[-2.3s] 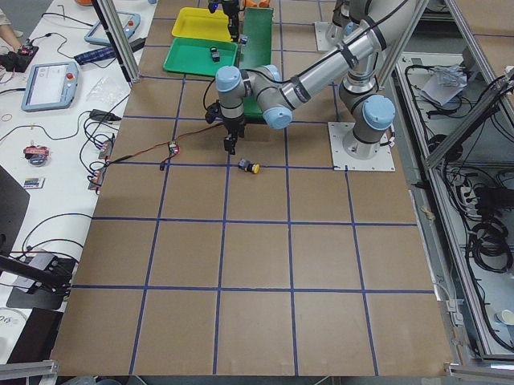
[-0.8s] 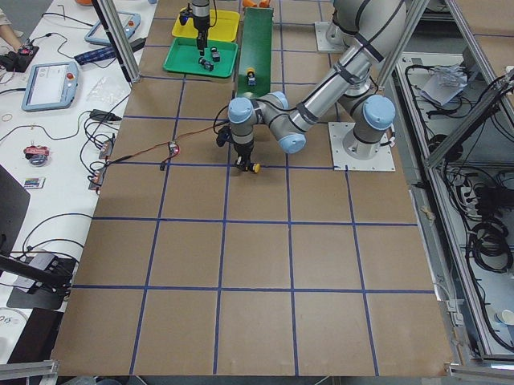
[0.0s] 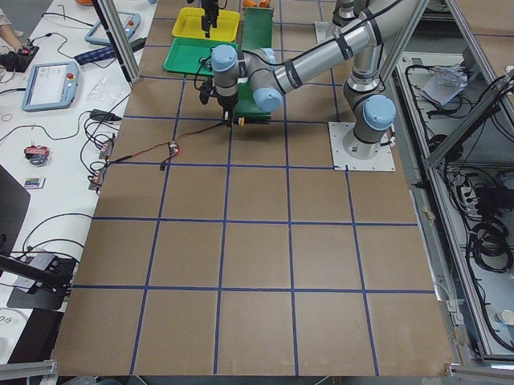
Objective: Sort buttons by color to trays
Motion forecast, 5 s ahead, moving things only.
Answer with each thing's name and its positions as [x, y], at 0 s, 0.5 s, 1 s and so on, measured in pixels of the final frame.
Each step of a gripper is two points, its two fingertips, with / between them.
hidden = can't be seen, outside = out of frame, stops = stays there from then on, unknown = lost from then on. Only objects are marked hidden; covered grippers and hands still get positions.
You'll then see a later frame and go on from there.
yellow-capped push button: [234, 120] [240, 104] [246, 98] [250, 93] [250, 90] [250, 87] [250, 84] [250, 81] [250, 78] [250, 76] [251, 73]
yellow-capped push button: hidden hidden hidden [252, 63] [252, 60] [251, 56] [248, 52] [245, 48] [240, 41] [231, 32] [222, 22]
robot's left gripper: [230, 126]/[231, 119] [239, 104]/[239, 97] [247, 100]/[246, 89] [243, 85]/[244, 69] [247, 71]/[249, 54] [241, 62]/[241, 44] [237, 56]/[239, 39] [238, 60]/[239, 43] stops
robot's right gripper: [208, 38]/[215, 29] [220, 31]/[230, 23] [231, 31]/[245, 25] [238, 38]/[254, 33] [241, 48]/[258, 43] [243, 54]/[260, 49] [244, 60]/[259, 54] [246, 55]/[252, 53] [234, 37]/[239, 34] [225, 22]/[229, 18] [220, 23]/[223, 20]

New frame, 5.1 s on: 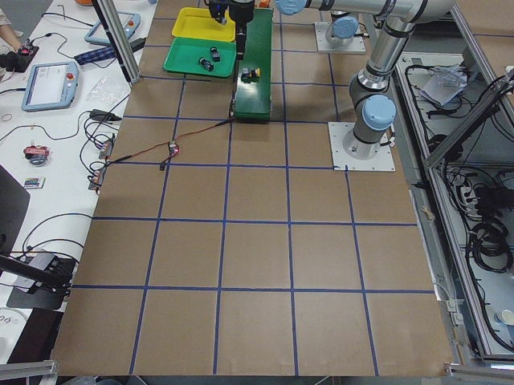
yellow-capped push button: [251, 73] [251, 70] [251, 67] [251, 64] [251, 61] [252, 59] [252, 57] [252, 55] [252, 50] [251, 45] [248, 39]
robot's right gripper: [220, 23]/[223, 20] [217, 21]/[225, 13] [226, 11]/[233, 2] outside [250, 3]/outside [245, 19]/[246, 8] [242, 39]/[241, 28] [244, 50]/[243, 39] [246, 55]/[245, 44] [248, 54]/[248, 49] [243, 42]/[243, 36]

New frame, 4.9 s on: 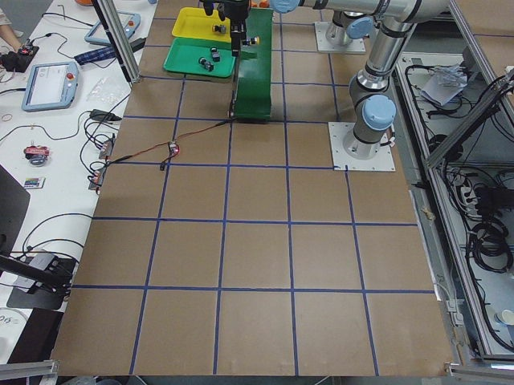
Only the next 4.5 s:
yellow-capped push button: [251, 41] [227, 28] [216, 30] [208, 34] stops
robot's right gripper: [245, 44]/[244, 39] [225, 24]/[226, 19] [210, 27]/[211, 22] [207, 28]/[208, 20] [227, 8]/outside outside outside outside stops

